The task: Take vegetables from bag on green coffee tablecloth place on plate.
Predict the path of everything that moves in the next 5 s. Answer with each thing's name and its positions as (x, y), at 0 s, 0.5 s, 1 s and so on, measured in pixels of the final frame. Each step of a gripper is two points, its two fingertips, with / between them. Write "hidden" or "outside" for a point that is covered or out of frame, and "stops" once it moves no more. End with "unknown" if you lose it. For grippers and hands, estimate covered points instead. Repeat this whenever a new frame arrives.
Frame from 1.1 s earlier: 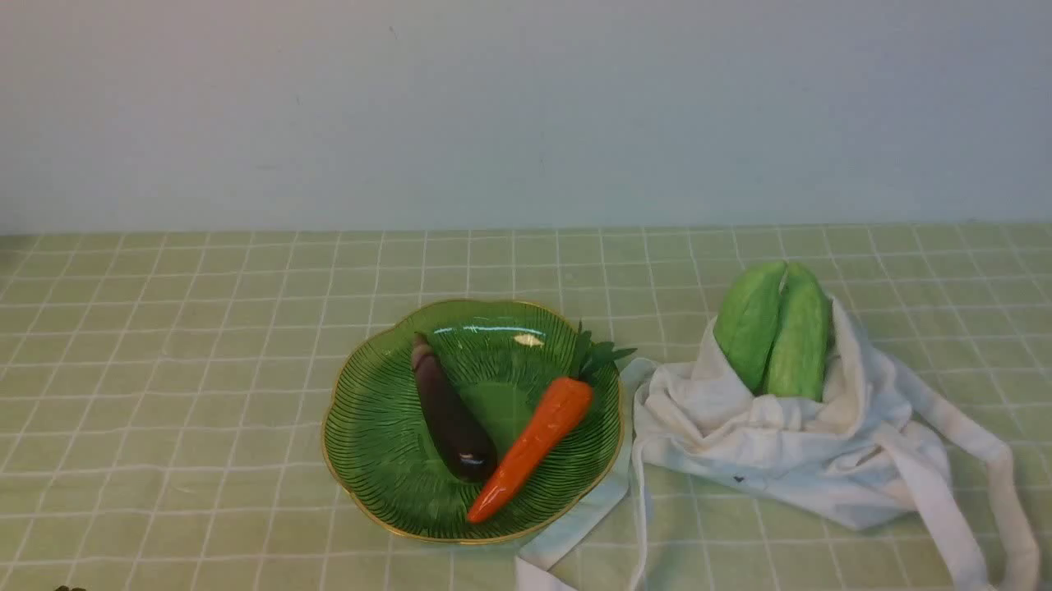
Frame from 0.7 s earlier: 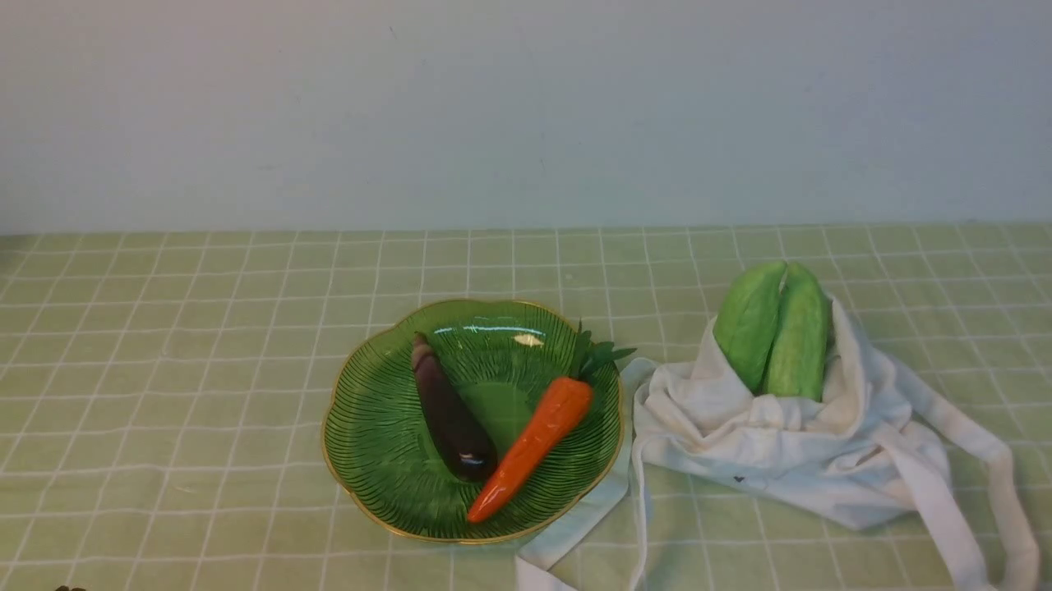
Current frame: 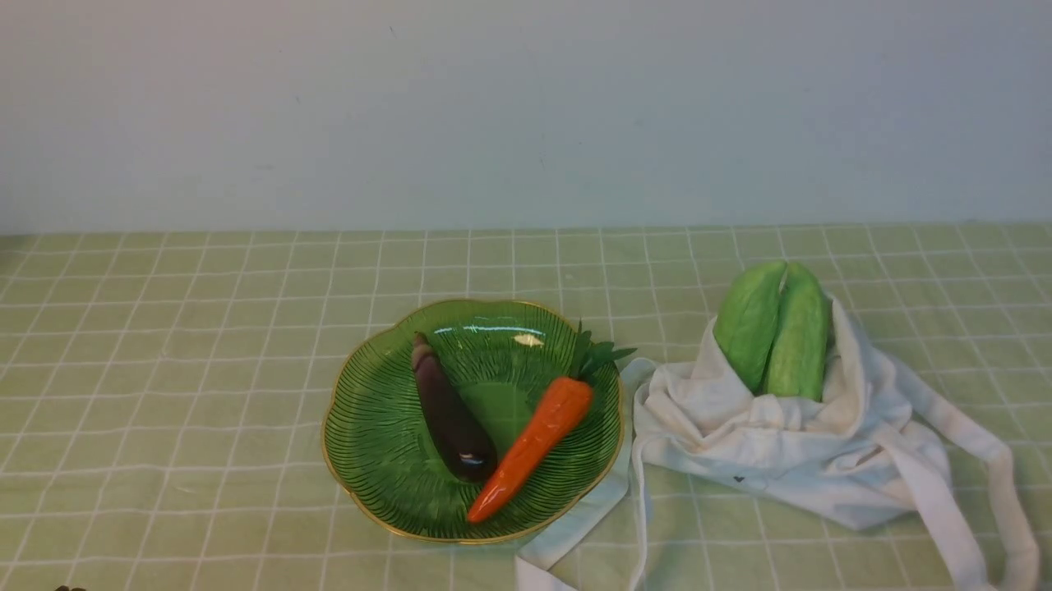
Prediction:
green ridged gourd: (751, 327) (751, 327) (751, 327) (751, 327) (751, 327) (751, 327) (751, 327) (751, 327) (766, 295) (715, 252) (545, 313)
robot's right gripper: outside outside outside outside outside outside (816, 265)/(818, 265) (741, 266)/(794, 262) (744, 276)/(774, 273) (796, 99)/(833, 96) (520, 253)/(550, 244)

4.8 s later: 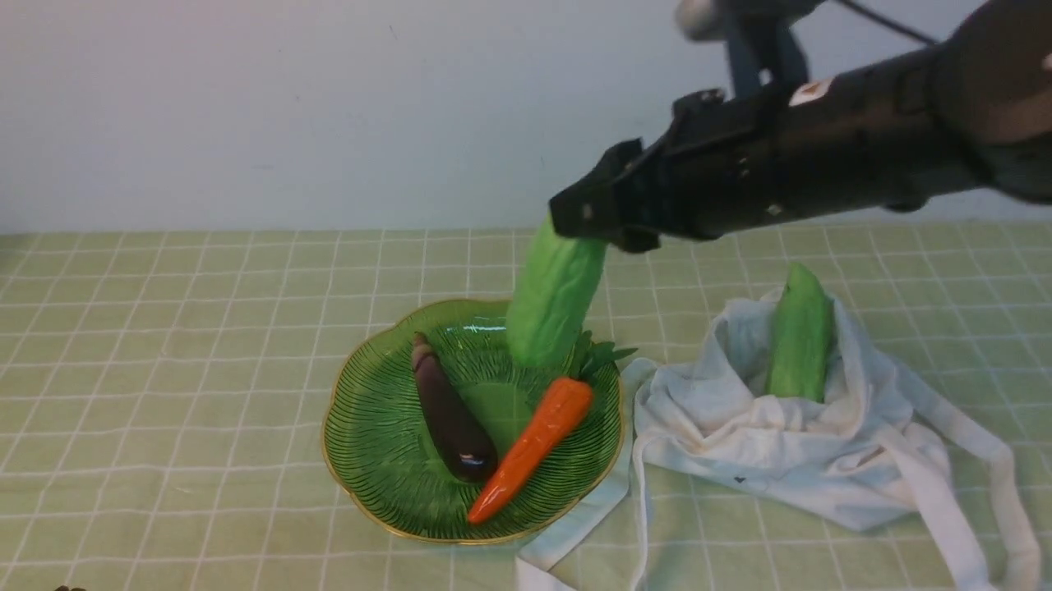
green ridged gourd: (556, 289) (524, 361) (514, 368) stops
robot's right gripper: (588, 190)/(621, 182) (513, 306)/(547, 297) (506, 255)/(576, 231) outside outside outside outside outside outside outside outside

